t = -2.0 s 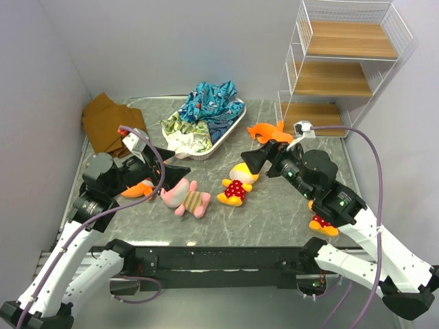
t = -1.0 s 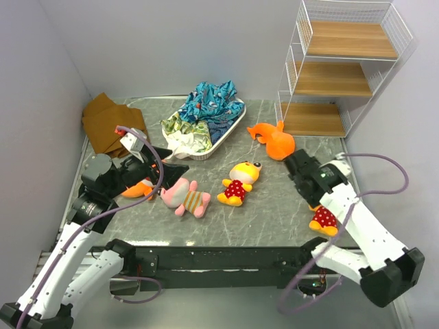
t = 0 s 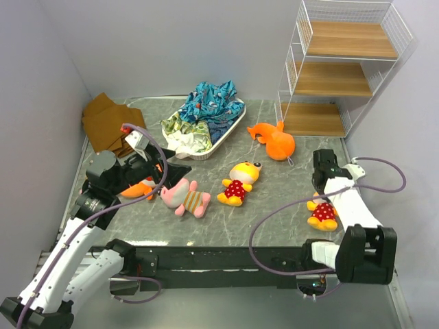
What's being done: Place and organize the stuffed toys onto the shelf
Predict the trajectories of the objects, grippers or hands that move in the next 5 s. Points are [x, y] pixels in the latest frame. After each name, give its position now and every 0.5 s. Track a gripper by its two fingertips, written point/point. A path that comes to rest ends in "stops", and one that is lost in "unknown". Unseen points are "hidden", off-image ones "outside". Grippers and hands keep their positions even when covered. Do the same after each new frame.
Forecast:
yellow plush frog in red polka-dot dress: [322, 204] [287, 187] [279, 186] [280, 187] [279, 186] [286, 184] [317, 145] [348, 76] [355, 26] [337, 15] [333, 19]
robot's right gripper: [329, 196]/[329, 196] [289, 178]/[289, 178] [280, 175]/[288, 182] [292, 187]/[298, 200] [286, 202]/[290, 214] [297, 198]/[297, 198] [328, 160]/[328, 160] [356, 94]/[356, 94] [362, 41]/[362, 41] [339, 33]/[339, 33] [336, 32]/[337, 36]

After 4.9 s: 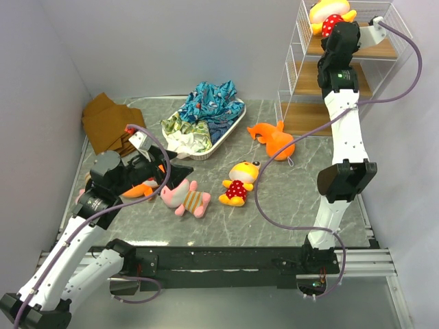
yellow plush frog in red polka-dot dress: [239, 183] [239, 183] [239, 183] [239, 183] [239, 183] [243, 180] [244, 178] [244, 178] [245, 178] [247, 177] [250, 175]
robot's left gripper: [177, 154]/[192, 168] [177, 154]/[192, 168] [175, 153]/[191, 166] [168, 150]/[186, 161] stops
robot's right gripper: [336, 33]/[337, 36] [335, 24]/[342, 37] [326, 35]/[337, 50] [264, 165]/[274, 174] [238, 198]/[251, 204] [243, 199]/[247, 200] [256, 196]/[259, 197] [245, 192]/[253, 201] [234, 190]/[240, 201] [243, 192]/[249, 203] [251, 196]/[251, 196]

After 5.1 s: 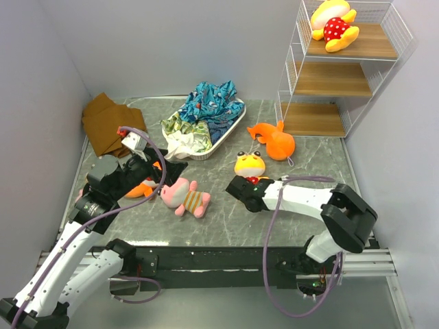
yellow plush frog in red polka-dot dress: [250, 175] [265, 163] [341, 83] [428, 21] [408, 22] [386, 25] [379, 28] stops
robot's right gripper: [253, 196]/[253, 196] [266, 179]/[266, 179] [336, 108]/[336, 108] [422, 45]/[422, 45] [399, 45]/[399, 45] [380, 45]/[380, 45] [381, 32]/[386, 40] [378, 26]/[387, 37] [354, 21]/[370, 31] [346, 29]/[363, 37] [348, 33]/[349, 34]

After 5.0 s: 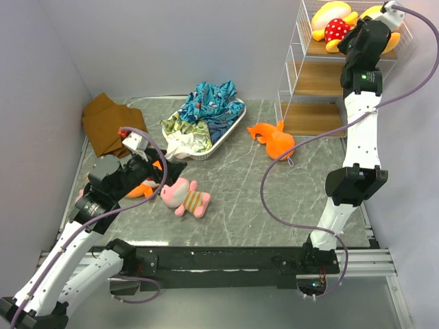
robot's right gripper: [348, 33]/[349, 34] [343, 34]/[344, 35] [340, 31]/[345, 39] [367, 30]/[376, 43] [376, 33]/[384, 45] [373, 38]/[380, 50] [371, 45]/[374, 51] [371, 42]/[371, 42] [368, 45]/[368, 45] [369, 34]/[372, 50] [363, 39]/[369, 58]

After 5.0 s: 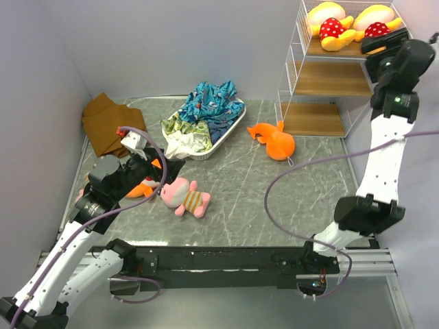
pink plush toy in striped shirt: [185, 197] [185, 197] [185, 197] [185, 197] [186, 197] [222, 165] [305, 113] [326, 86] [323, 75] [316, 67] [315, 66]
robot's left gripper: [164, 150]/[184, 160] [145, 149]/[169, 148] [128, 148]/[153, 143] [128, 147]/[153, 144] [129, 147]/[154, 144] [130, 147]/[156, 145] [131, 147]/[156, 145] stops
robot's right gripper: [363, 39]/[369, 58] [267, 125]/[280, 132] [207, 191]/[221, 195] [198, 201]/[210, 205] [199, 204]/[199, 204] [235, 175]/[235, 175] [307, 129]/[307, 129] [325, 103]/[325, 103] [324, 87]/[324, 87] [318, 76]/[319, 79] [318, 72]/[321, 79]

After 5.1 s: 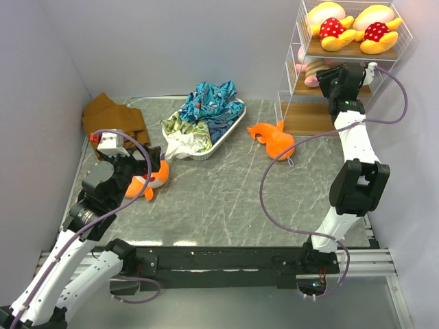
pink plush toy in striped shirt: hidden hidden hidden hidden [98, 191] [98, 191] [98, 191] [98, 190] [99, 187] [84, 152] [101, 132]
robot's left gripper: [134, 147]/[159, 146] [134, 147]/[159, 146] [134, 147]/[159, 146] [135, 147]/[160, 147] [135, 147]/[160, 146] [129, 153]/[153, 143] [88, 182]/[96, 158] [87, 189]/[91, 168] [96, 185]/[96, 185] [75, 155]/[75, 155] [130, 131]/[130, 131]
robot's right gripper: [319, 72]/[321, 80] [321, 75]/[322, 80] [320, 77]/[322, 81] [320, 75]/[322, 82] [320, 73]/[325, 88] [317, 83]/[322, 97] [270, 115]/[281, 122] [252, 122]/[264, 127] [252, 122]/[264, 127] [251, 124]/[264, 128] [230, 129]/[239, 130]

